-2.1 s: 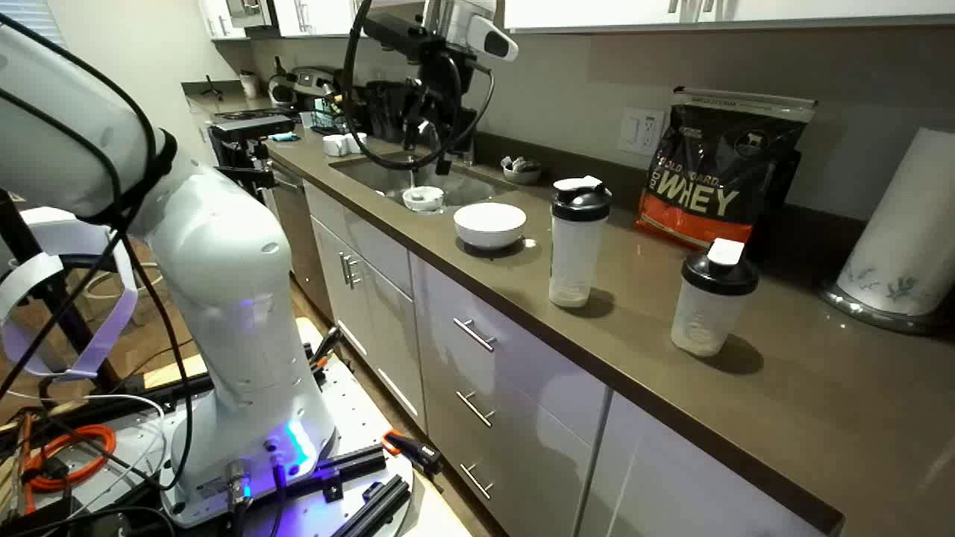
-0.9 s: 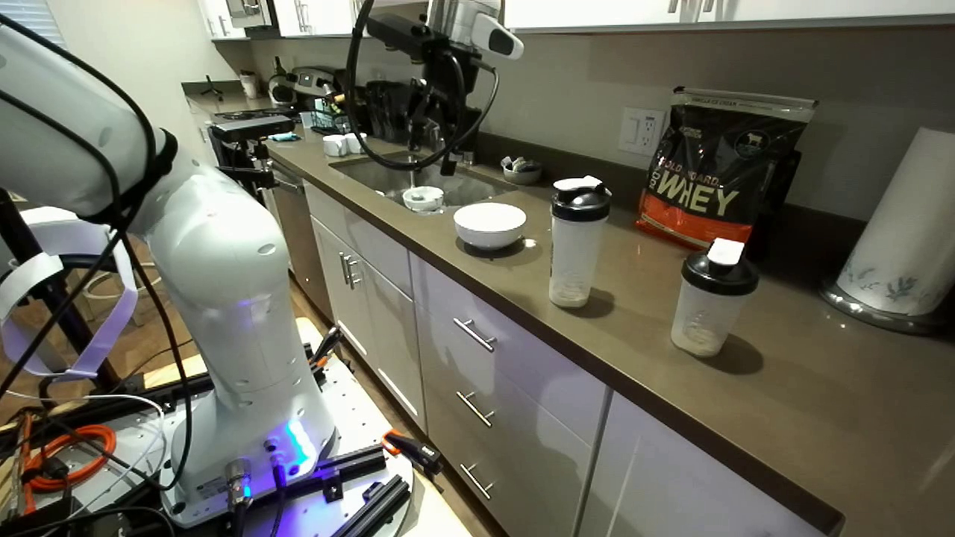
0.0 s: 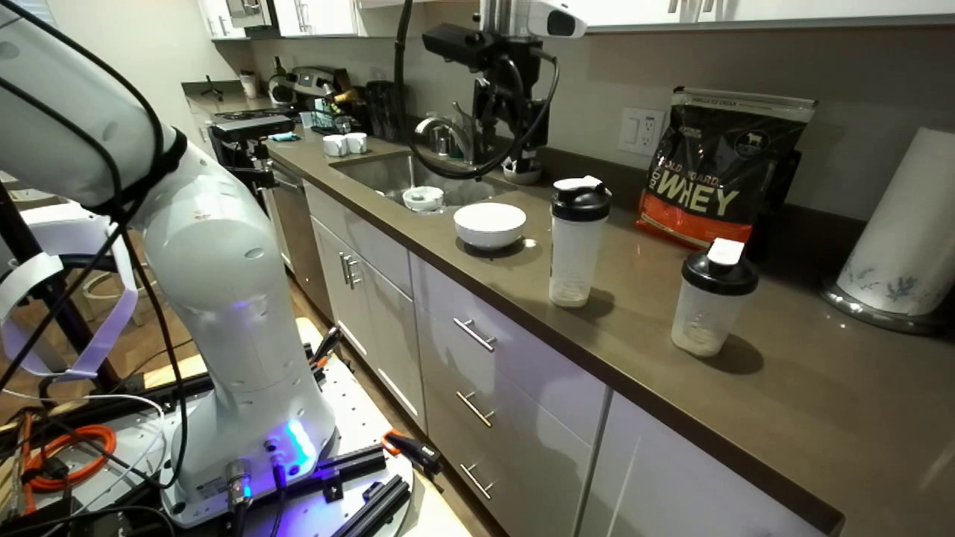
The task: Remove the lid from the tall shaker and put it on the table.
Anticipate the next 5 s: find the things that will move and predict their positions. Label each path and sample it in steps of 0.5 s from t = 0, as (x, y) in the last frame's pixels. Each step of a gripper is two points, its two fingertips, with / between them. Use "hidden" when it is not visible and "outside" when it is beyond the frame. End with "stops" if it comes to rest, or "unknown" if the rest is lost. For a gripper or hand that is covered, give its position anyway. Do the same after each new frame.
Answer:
gripper: (522, 173)/(490, 153) (541, 187)/(508, 170) (555, 185)/(519, 170) (579, 187)/(541, 173) (589, 200)/(554, 187) (591, 200)/(562, 189) (595, 199)/(565, 189) (602, 198)/(572, 189) (600, 197)/(574, 190) stops

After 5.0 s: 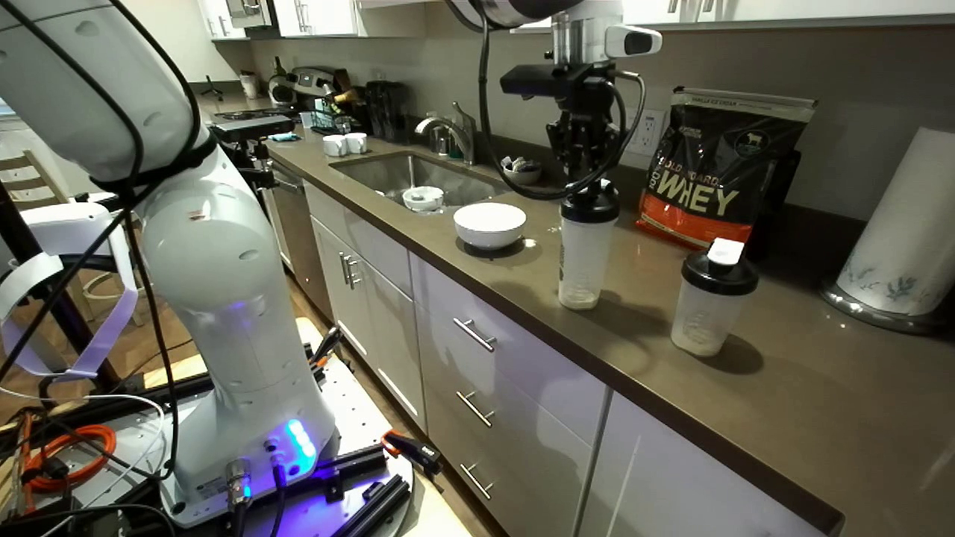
black shaker lid with white cap: (589, 201) (586, 200) (583, 199) (584, 196) (589, 188) (591, 177) (582, 175) (571, 176) (560, 177) (552, 181) (544, 184)
gripper: (594, 196)/(577, 191) (588, 194)/(571, 189) (587, 192)/(570, 187) (588, 191)/(571, 186) (592, 182)/(575, 178) (596, 170)/(579, 166) (584, 164)/(567, 161) (566, 164)/(550, 161) (564, 170)/(548, 167) (556, 179)/(542, 176) (550, 180)/(535, 177)

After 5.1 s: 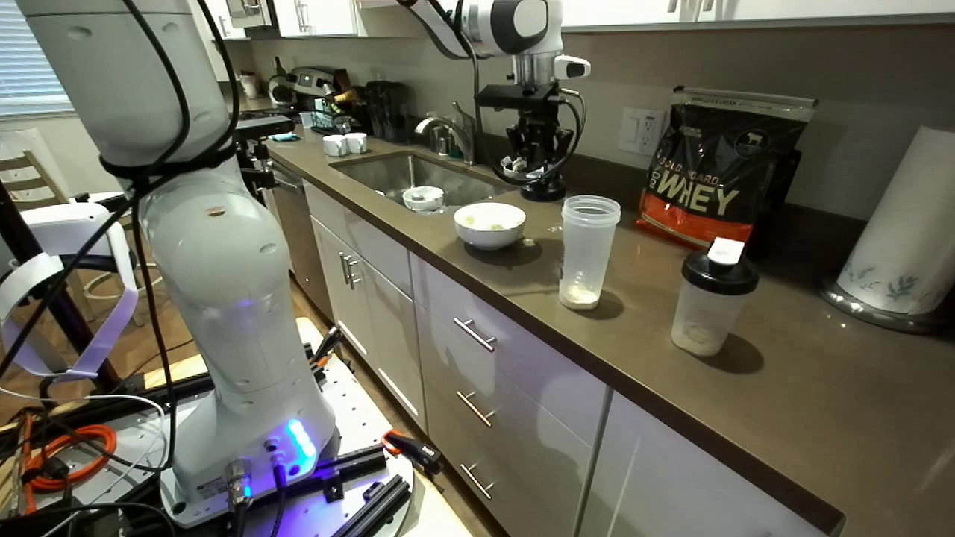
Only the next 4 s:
black shaker lid with white cap: (543, 185) (542, 191) (541, 197) (544, 205) (551, 214) (557, 222) (558, 229) (557, 235) (555, 240)
gripper: (547, 181)/(533, 178) (530, 187)/(517, 184) (539, 192)/(525, 190) (552, 201)/(538, 198) (560, 209)/(547, 207) (566, 216)/(553, 213) (563, 228)/(550, 225) (572, 224)/(545, 218) (571, 204)/(538, 198)

